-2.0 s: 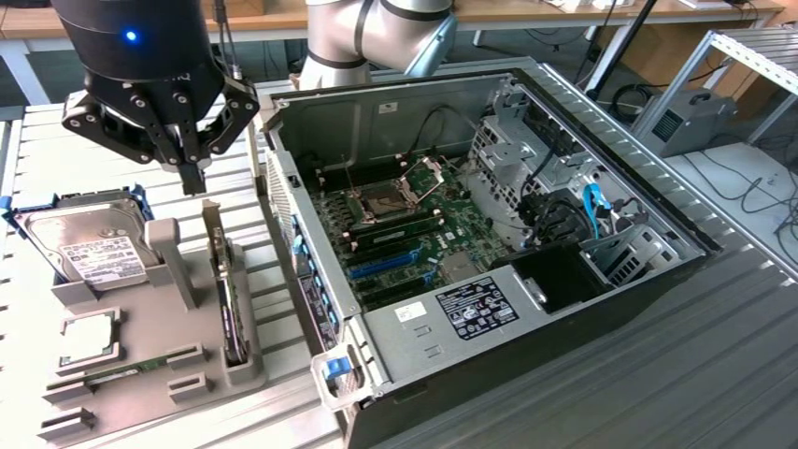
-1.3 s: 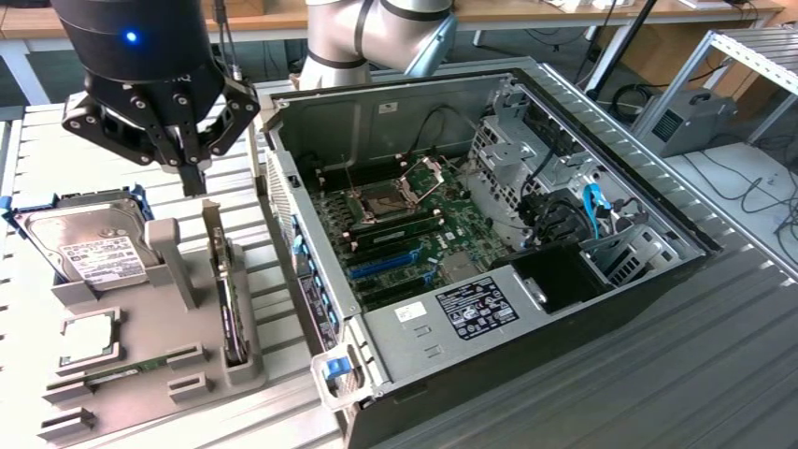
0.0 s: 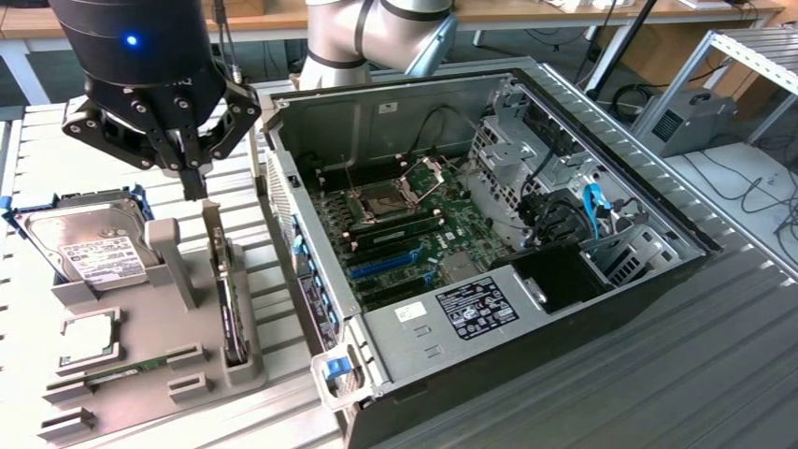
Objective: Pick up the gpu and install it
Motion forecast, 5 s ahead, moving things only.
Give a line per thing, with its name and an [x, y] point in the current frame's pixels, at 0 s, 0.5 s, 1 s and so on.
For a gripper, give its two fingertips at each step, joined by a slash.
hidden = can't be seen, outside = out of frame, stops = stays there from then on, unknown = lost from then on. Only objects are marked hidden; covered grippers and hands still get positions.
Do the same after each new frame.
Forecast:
gripper: [199, 192]/[198, 193] [199, 194]/[198, 194] [199, 196]/[199, 196] [202, 206]/[201, 206] [221, 208]/[220, 208] [223, 214]/[223, 214] [224, 217]/[224, 217] [225, 219]/[224, 219] [227, 222]/[226, 222] stops

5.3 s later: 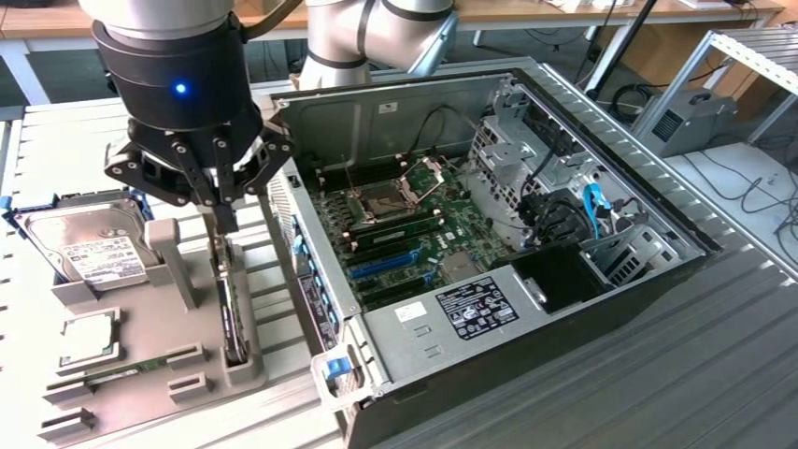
gripper: [230, 226]/[229, 226] [230, 228]/[230, 228] [231, 229]/[230, 229] [231, 229]/[230, 229] [231, 229]/[230, 229] [239, 228]/[222, 231] [250, 225]/[210, 233] [256, 223]/[203, 233] stops

